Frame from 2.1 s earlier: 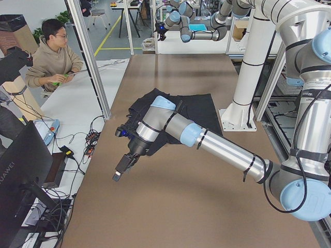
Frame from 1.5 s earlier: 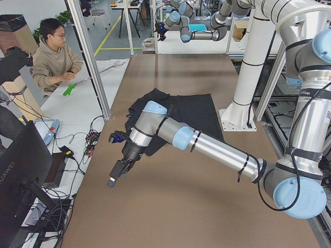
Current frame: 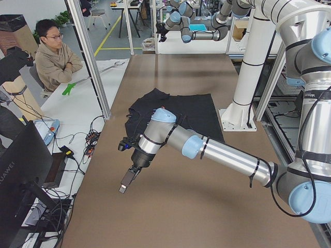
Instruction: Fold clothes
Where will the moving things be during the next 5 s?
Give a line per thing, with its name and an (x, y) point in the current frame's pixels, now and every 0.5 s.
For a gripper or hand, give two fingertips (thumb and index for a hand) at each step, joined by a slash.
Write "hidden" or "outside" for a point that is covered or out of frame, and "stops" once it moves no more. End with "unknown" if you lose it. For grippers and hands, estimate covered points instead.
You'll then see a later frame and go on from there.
right gripper: (160, 42)/(163, 42) (157, 57)/(160, 56) (155, 72)/(157, 71) (154, 83)/(155, 82) (155, 88)/(156, 87) (155, 89)/(156, 87) (155, 87)/(156, 87) (154, 89)/(155, 88) (153, 93)/(154, 92) (152, 97)/(153, 96) (152, 100)/(153, 99)

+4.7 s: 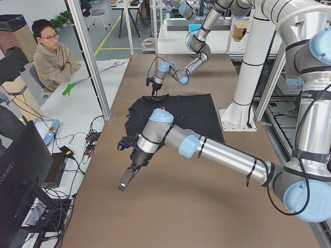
left gripper: (121, 191)/(123, 188) (121, 184)/(122, 182) (122, 174)/(123, 172) (126, 159)/(128, 157) (133, 159)/(135, 157) (141, 160)/(142, 158) (147, 160)/(148, 158) (149, 159)/(150, 157) (150, 157)/(151, 156) (151, 150)/(152, 149) (154, 139)/(154, 138)
right gripper: (152, 99)/(153, 98) (151, 100)/(152, 99) (150, 99)/(152, 98) (149, 93)/(151, 92) (149, 91)/(150, 90) (149, 90)/(150, 89) stops
hand on the right: (67, 64)/(65, 65) (67, 64)/(65, 65) (67, 64)/(65, 65) (67, 64)/(65, 65) (65, 66)/(63, 68) (63, 69)/(61, 72) (62, 71)/(59, 74) (61, 71)/(58, 73) (66, 66)/(64, 67) (68, 63)/(67, 64) (68, 63)/(66, 64)

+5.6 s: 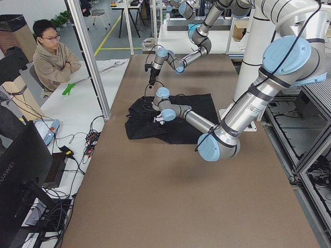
left gripper: (157, 125)/(158, 124) (160, 126)/(161, 125) (164, 128)/(165, 126) (172, 132)/(173, 130) (176, 135)/(177, 133) (178, 135)/(179, 133) (180, 135)/(181, 133) (180, 135)/(181, 133) (180, 135)/(181, 133) (181, 135)/(182, 133) (194, 137)/(195, 135)
right gripper: (150, 88)/(151, 87) (155, 88)/(156, 87) (160, 87)/(161, 86) (174, 85)/(175, 84) (184, 85)/(186, 84) (194, 89)/(196, 88) (204, 93)/(205, 92) (208, 94)/(210, 93) stops

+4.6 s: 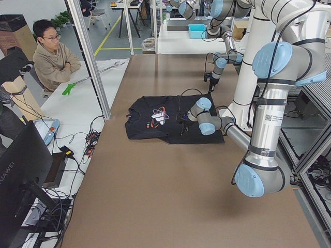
black T-shirt: (174, 119) (175, 119) (175, 118) (175, 118) (175, 118) (175, 118) (175, 118) (172, 118) (168, 117) (162, 117) (157, 117)
left gripper: (181, 135)/(182, 133) (197, 137)/(198, 135) (212, 139)/(213, 137) (220, 141)/(221, 139) (224, 144)/(224, 142) (224, 141)/(224, 140) (223, 139)/(224, 138) (213, 133)/(214, 132) (198, 125)/(199, 124) (180, 124)/(181, 123) (161, 125)/(162, 124)
right gripper: (209, 93)/(210, 93) (209, 92)/(210, 92) (209, 91)/(210, 91) (209, 91)/(210, 91) (209, 91)/(210, 91) (209, 91)/(210, 91) (209, 91)/(210, 91) (201, 88)/(202, 88) (189, 85)/(191, 85) (177, 81)/(178, 81) (164, 78)/(165, 78)

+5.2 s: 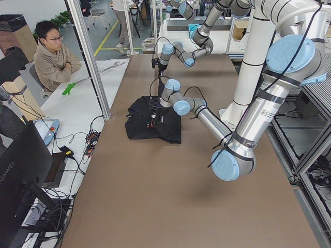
black T-shirt: (155, 117) (154, 118) (152, 118) (152, 119) (152, 119) (152, 119) (152, 119) (152, 118) (154, 118) (159, 116) (166, 115)
left gripper: (154, 125)/(155, 124) (148, 131)/(149, 130) (141, 137)/(142, 135) (137, 141)/(138, 139) stops
right gripper: (159, 77)/(160, 77) (154, 81)/(156, 81) (149, 86)/(152, 85) (149, 89)/(152, 87) (156, 89)/(158, 88) (164, 91)/(166, 91) (172, 94)/(174, 94) (175, 94)/(177, 94) (177, 93)/(178, 93) (186, 91)/(187, 91) (198, 92)/(199, 92)

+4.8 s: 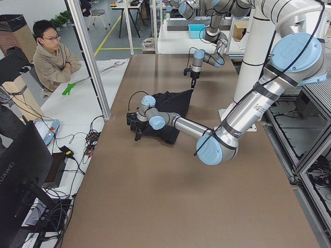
black T-shirt: (163, 116) (172, 115) (173, 115) (173, 115) (173, 115) (173, 115) (173, 115) (173, 115) (172, 115) (167, 117) (162, 119)
left gripper: (136, 141)/(139, 139) (136, 139)/(139, 137) (136, 137)/(140, 136) (153, 141)/(157, 140) (168, 145)/(172, 144) (169, 144)/(172, 143) (171, 144)/(173, 143) (168, 143)/(169, 143) (164, 143)/(165, 143) (146, 138)/(147, 137) (129, 134)/(131, 133)
right gripper: (191, 90)/(192, 90) (209, 95)/(210, 95) (209, 96)/(211, 96) (196, 95)/(198, 94) (184, 93)/(186, 92) (182, 93)/(184, 92) (181, 93)/(182, 92) (182, 94)/(184, 93) (184, 95)/(185, 95) (181, 94)/(183, 94) (179, 94)/(181, 93)

